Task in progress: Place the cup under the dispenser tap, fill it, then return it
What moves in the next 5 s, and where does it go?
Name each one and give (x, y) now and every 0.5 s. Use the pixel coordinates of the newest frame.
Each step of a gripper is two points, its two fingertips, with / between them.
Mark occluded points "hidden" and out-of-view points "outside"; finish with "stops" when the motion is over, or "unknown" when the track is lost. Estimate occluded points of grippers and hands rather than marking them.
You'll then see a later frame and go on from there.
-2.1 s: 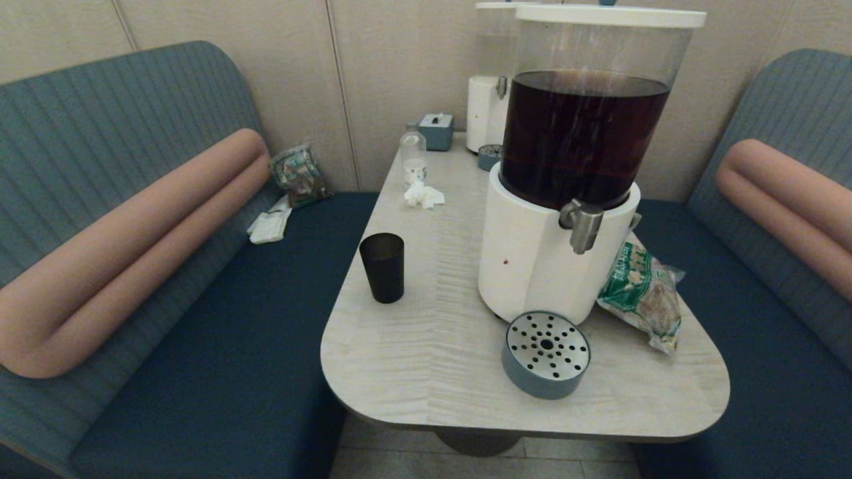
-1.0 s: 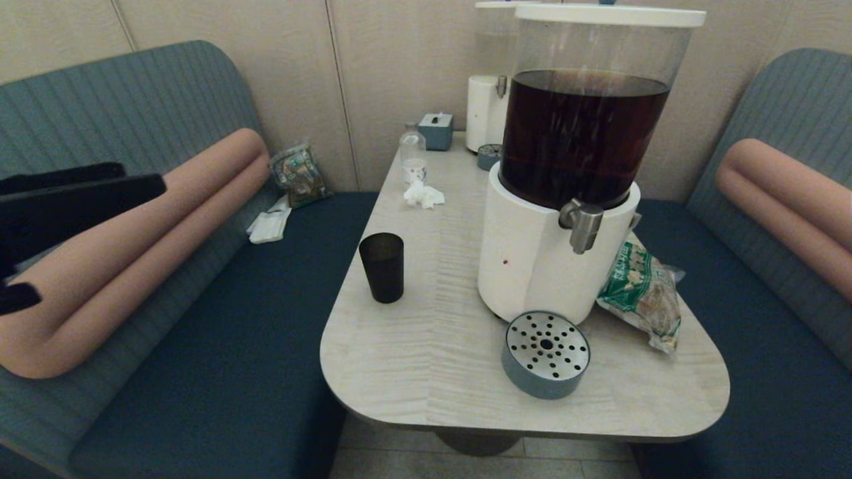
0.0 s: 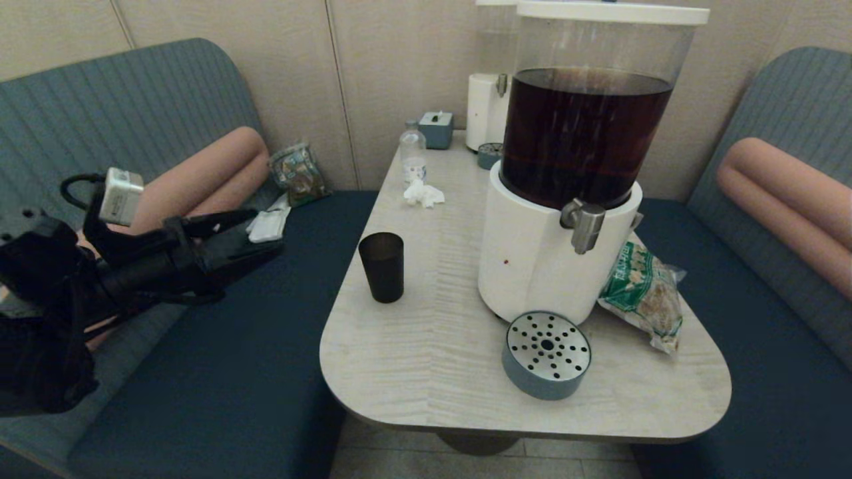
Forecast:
robot's left gripper: (250, 208)/(275, 242) (274, 253)/(292, 286) (293, 263)/(308, 295) (325, 260)/(342, 290) (338, 259)/(356, 288) (354, 256)/(374, 284) (369, 249)/(393, 275) (374, 249)/(399, 273) (382, 253)/(398, 268) stops

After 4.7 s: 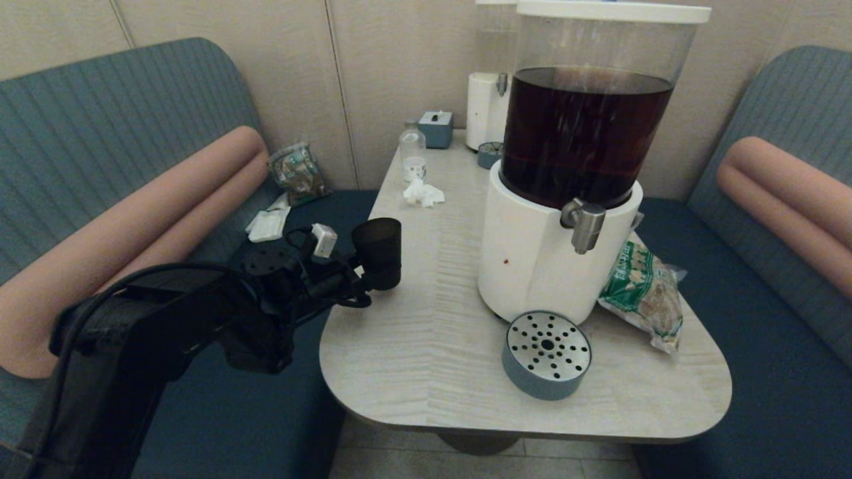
black cup: (378, 253) (403, 256) (450, 262) (489, 280) (519, 291) (546, 310) (552, 313) (557, 315) stops
robot's left gripper: (382, 247)/(397, 261) (406, 250)/(422, 268) (453, 255)/(472, 277) (488, 271)/(508, 294) (519, 282)/(540, 306) (543, 299)/(565, 325) (548, 300)/(570, 326) (544, 302)/(573, 335) (541, 299)/(576, 339) (537, 301)/(575, 345) (533, 305)/(572, 353)

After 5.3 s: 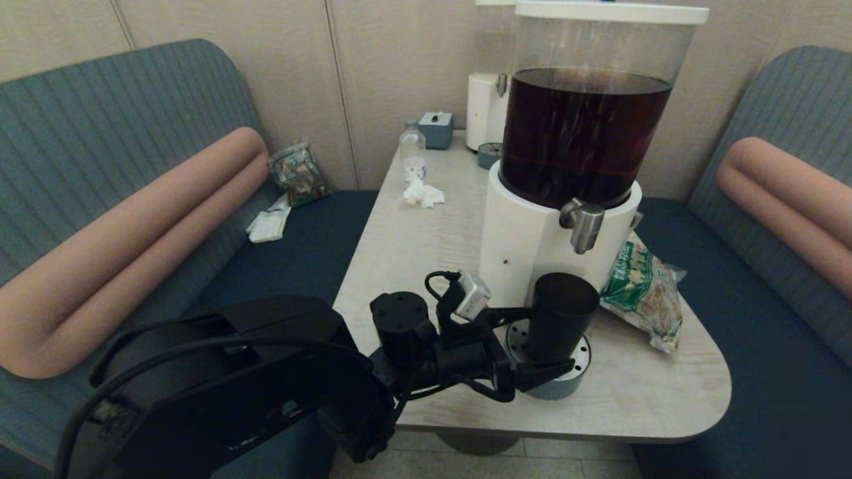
robot's left gripper: (529, 307)/(568, 355) (517, 302)/(555, 347) (506, 307)/(542, 352) (469, 307)/(505, 352) (351, 278)/(367, 299) (74, 205)/(74, 206) outside outside outside outside outside

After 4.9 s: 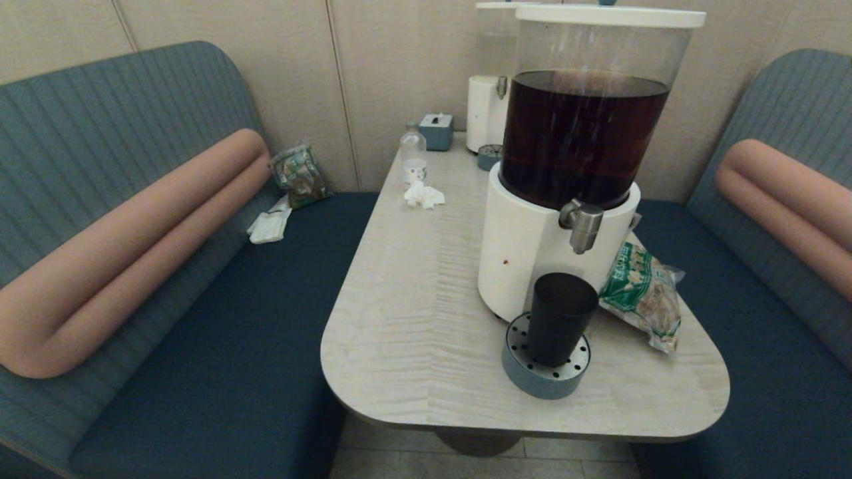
robot's right gripper: outside outside outside outside (727, 156)/(728, 156) (674, 176)/(675, 176) (629, 191)/(631, 191) (627, 190)/(628, 190) (620, 195)/(622, 195) (605, 190)/(607, 189) (595, 189)/(596, 189)

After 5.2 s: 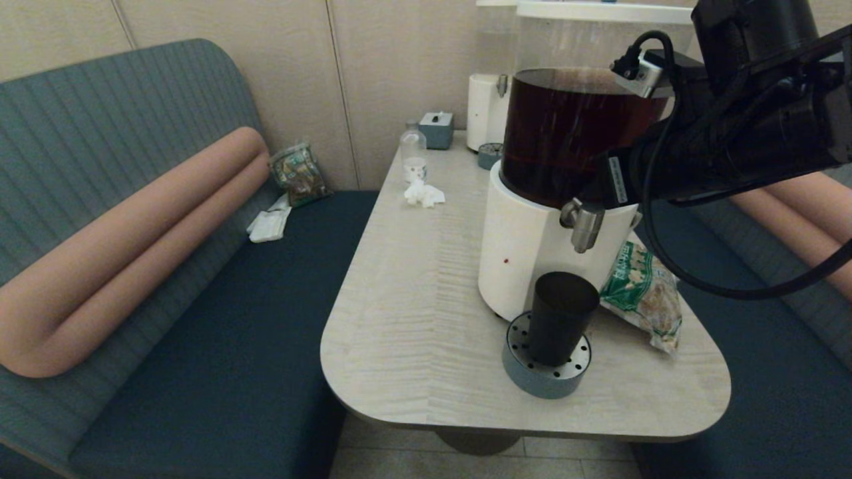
robot's right gripper: (596, 190)/(598, 189) (614, 184)/(615, 184) (610, 191)/(612, 191) (593, 195)/(594, 194) (584, 198)/(585, 198) (572, 203)/(574, 203) (576, 202)/(577, 201) (592, 194)/(593, 194) (620, 197)/(622, 197) (686, 200)/(688, 200) outside

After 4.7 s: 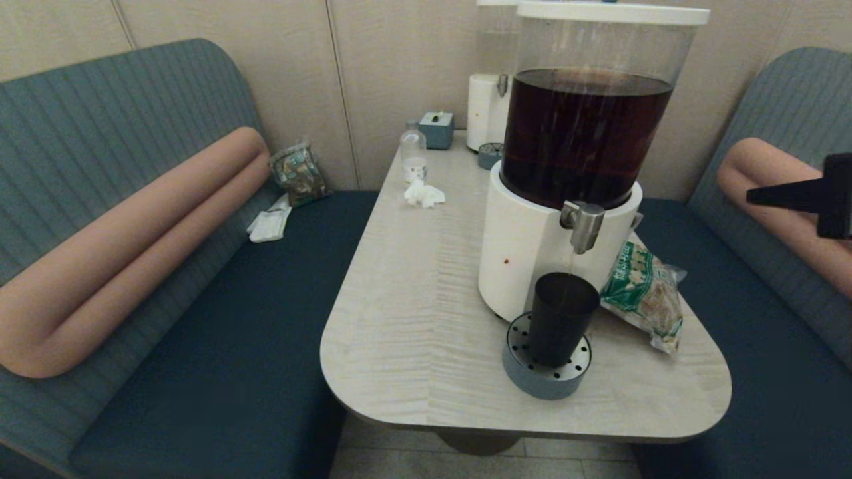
robot's left gripper: outside outside outside outside outside outside outside outside outside outside (237, 126)/(237, 127)
robot's right gripper: (757, 197)/(758, 197) outside outside outside outside outside outside stops

